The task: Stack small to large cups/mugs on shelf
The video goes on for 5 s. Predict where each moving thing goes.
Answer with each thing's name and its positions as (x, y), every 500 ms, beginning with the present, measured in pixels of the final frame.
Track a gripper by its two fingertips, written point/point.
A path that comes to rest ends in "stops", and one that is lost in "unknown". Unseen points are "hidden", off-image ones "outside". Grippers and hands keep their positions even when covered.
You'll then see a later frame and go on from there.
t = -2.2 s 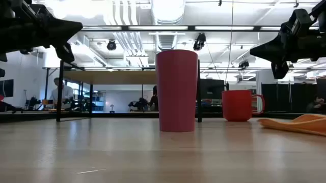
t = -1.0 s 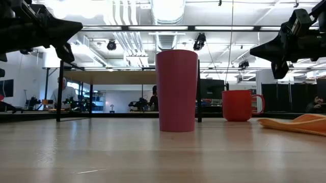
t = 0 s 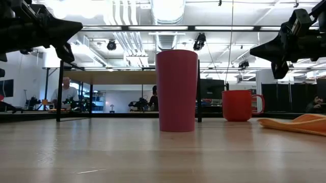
robot's left gripper: (82, 30)/(82, 30) (82, 30)/(82, 30) (80, 32)/(80, 32) (81, 32)/(81, 32) outside outside outside outside outside outside (29, 37)/(29, 37)
robot's right gripper: (246, 59)/(246, 59) (246, 59)/(246, 59) (246, 59)/(246, 59) (246, 53)/(246, 53) outside outside outside outside outside outside outside

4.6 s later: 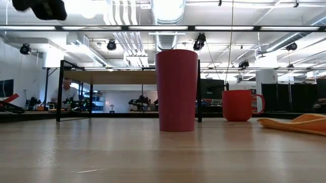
tall pink cup: (177, 90) (177, 90) (177, 90) (177, 90) (177, 90) (177, 90) (176, 90) (174, 83) (157, 47) (132, 28) (117, 39)
robot's left gripper: (19, 9)/(19, 9) (31, 42)/(31, 42) (53, 60)/(53, 60) (83, 55)/(82, 49) (149, 42)/(153, 33) (155, 58)/(160, 52) (160, 62)/(165, 56) (161, 68)/(163, 66) (138, 27)/(138, 27) (124, 18)/(124, 18) (111, 29)/(111, 29)

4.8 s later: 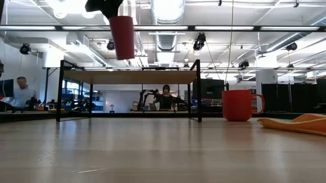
tall pink cup: (122, 38) (109, 42) (95, 46) (93, 49) (93, 51) (91, 53) stops
robot's left gripper: (115, 26)/(115, 26) (103, 28)/(103, 28) (87, 33)/(87, 33) (89, 40)/(89, 40) (88, 42)/(90, 42) (88, 42)/(90, 42) (95, 41)/(98, 41) (99, 17)/(101, 14) outside outside outside
robot's right gripper: outside outside outside outside outside outside outside outside outside (224, 0)/(224, 0) (236, 11)/(236, 11)

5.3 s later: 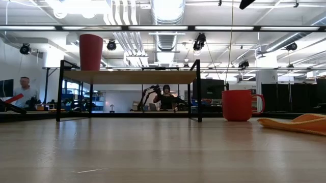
shiny textured copper cup: hidden hidden hidden hidden hidden hidden (126, 40) (126, 45) (125, 50) (123, 52) (122, 53)
robot's left gripper: outside outside outside outside outside (54, 28)/(54, 28) (123, 24)/(123, 24) (121, 36)/(121, 36) (120, 40)/(120, 40) (119, 42)/(119, 42) (119, 43)/(119, 43)
robot's right gripper: (238, 15)/(238, 15) (235, 27)/(236, 27) (231, 26)/(232, 27) (229, 25)/(230, 25) (227, 23)/(228, 24) (221, 19)/(222, 20) stops

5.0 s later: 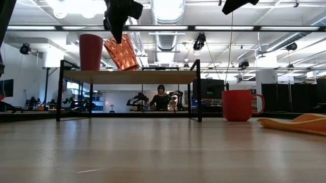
red mug: (240, 105) (240, 105) (240, 105) (240, 105) (240, 105) (240, 105) (241, 105) (242, 105) (244, 101) (233, 66) (205, 39)
robot's left gripper: (119, 43)/(119, 43) (119, 44)/(119, 44) (125, 42)/(126, 42) (142, 28)/(144, 27) outside outside outside outside outside outside outside
robot's right gripper: (220, 19)/(222, 20) (220, 19)/(222, 20) (220, 19)/(222, 20) (233, 35)/(235, 36) (227, 67)/(229, 68) (230, 81)/(231, 82) (232, 95)/(233, 96) (230, 99)/(232, 99) (232, 103)/(232, 103) (225, 62)/(225, 62) (198, 24)/(198, 24)

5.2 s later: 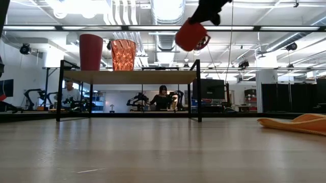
red mug: (192, 35) (179, 47) (176, 52) (172, 57) (171, 59) (170, 59) (170, 59) (170, 59) (170, 59) (166, 59) (166, 59)
robot's left gripper: outside outside (129, 1)/outside outside stops
robot's right gripper: (189, 28)/(189, 28) (174, 39)/(174, 39) (166, 46)/(166, 46) (166, 53)/(166, 53) (160, 50)/(161, 51) (158, 45)/(159, 46) (159, 49)/(160, 50) (160, 51)/(160, 51) (159, 58)/(159, 58) (155, 55)/(155, 55) (166, 25)/(166, 25)

